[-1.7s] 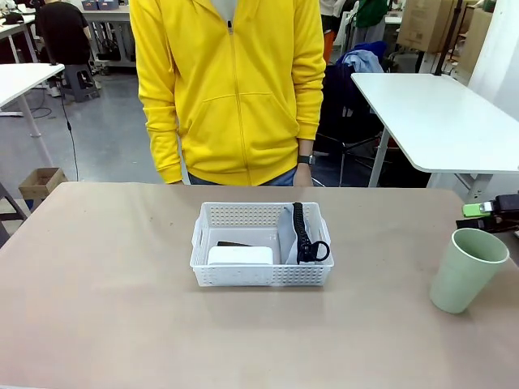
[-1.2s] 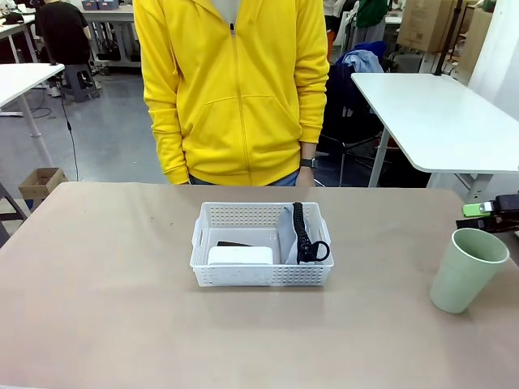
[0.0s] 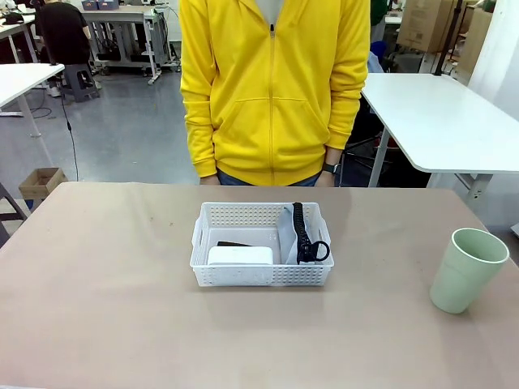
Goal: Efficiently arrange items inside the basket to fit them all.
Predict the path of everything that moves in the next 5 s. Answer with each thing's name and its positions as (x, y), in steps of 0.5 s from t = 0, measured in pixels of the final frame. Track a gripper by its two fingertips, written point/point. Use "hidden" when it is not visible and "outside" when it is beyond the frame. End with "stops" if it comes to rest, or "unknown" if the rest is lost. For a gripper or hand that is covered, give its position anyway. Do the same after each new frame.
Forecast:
robot's right gripper: outside outside outside outside outside outside (480, 273)/(499, 312) (450, 276)/(468, 312) (441, 274)/(460, 310) (444, 271)/(465, 307) (440, 275)/(459, 307)

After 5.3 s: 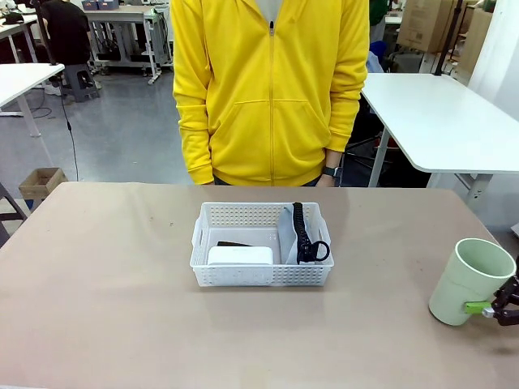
pale green plastic cup: (472, 281) (480, 276) (471, 243) (433, 202) (400, 201) (388, 194) (326, 177) (293, 184) (260, 192) (242, 202) (242, 214)
robot's right gripper: (441, 275)/(460, 307) (458, 273)/(482, 305) (447, 245)/(467, 272) (410, 200)/(427, 227) (393, 204)/(402, 229) (394, 202)/(395, 222) (321, 175)/(311, 193) (261, 171)/(253, 195) (248, 189)/(241, 214) (249, 196)/(245, 221) (251, 206)/(247, 231)

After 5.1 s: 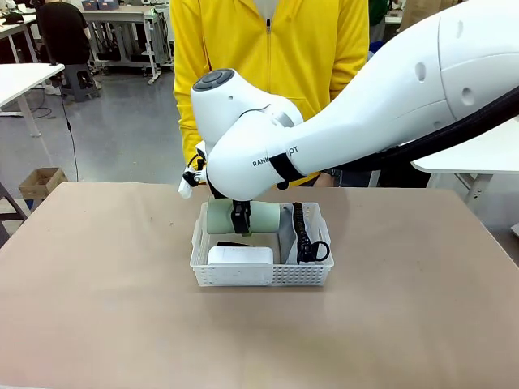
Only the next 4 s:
pale green plastic cup: (242, 216) (240, 221) (242, 226) stops
robot's right gripper: (251, 208)/(247, 233) (249, 207)/(244, 235) (248, 205)/(244, 234) (264, 193)/(256, 222) (342, 201)/(325, 217) (429, 242)/(421, 238) (461, 261)/(459, 237) (458, 261)/(456, 235) (458, 260)/(456, 234)

